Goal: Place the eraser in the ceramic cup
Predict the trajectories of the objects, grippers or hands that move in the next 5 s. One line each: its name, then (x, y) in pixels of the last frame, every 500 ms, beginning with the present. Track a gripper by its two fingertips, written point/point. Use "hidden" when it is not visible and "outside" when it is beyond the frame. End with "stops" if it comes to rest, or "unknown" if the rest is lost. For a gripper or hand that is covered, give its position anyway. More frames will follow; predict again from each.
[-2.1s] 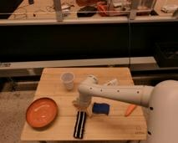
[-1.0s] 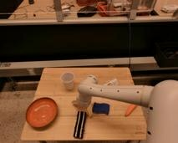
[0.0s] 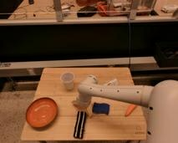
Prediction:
robot's right gripper: (87, 115)/(72, 105) (87, 115)/(72, 105) (87, 115)/(72, 105) (87, 115)/(72, 105) (87, 115)/(72, 105) (87, 115)/(72, 105) (87, 115)/(72, 105) (87, 115)/(72, 105) (83, 113)/(75, 107) (80, 110)/(79, 109) (83, 114)/(74, 109)

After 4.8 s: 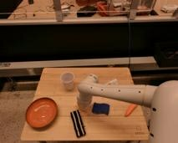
black and white striped eraser: (78, 124) (78, 124) (78, 124) (78, 124) (78, 124) (78, 124) (78, 124) (77, 125) (78, 125) (80, 123) (82, 121)
robot's right gripper: (82, 111)/(78, 108) (87, 115)/(70, 109) (89, 115)/(69, 114) (85, 118)/(67, 128) (83, 121)/(65, 131) (83, 120)/(66, 130) (81, 120)/(67, 128) (77, 123)/(72, 126) (77, 123)/(76, 124) (78, 122)/(77, 122) (79, 119)/(78, 120)

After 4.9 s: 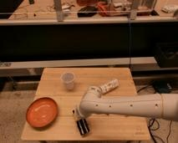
black and white striped eraser: (81, 122) (83, 119) (86, 116) (88, 113) (90, 110) (91, 106) (91, 100) (90, 92) (87, 87) (83, 84) (79, 81)
robot's right gripper: (79, 120)/(78, 120) (81, 117)/(80, 118) (84, 114)/(82, 115) (87, 111)/(84, 112) (89, 108)/(86, 109) (90, 104)/(88, 105) (90, 98)/(88, 98) (88, 90)/(87, 90) (85, 86)/(84, 86) (81, 83)/(80, 83) (77, 79)/(75, 79)

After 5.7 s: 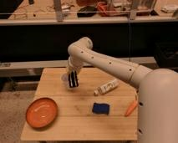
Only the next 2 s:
black and white striped eraser: (73, 77) (72, 75) (70, 75) stops
robot's right gripper: (72, 76)/(70, 76) (70, 74)/(69, 74) (71, 74)/(66, 74) (75, 73)/(61, 74) (77, 73)/(59, 74)

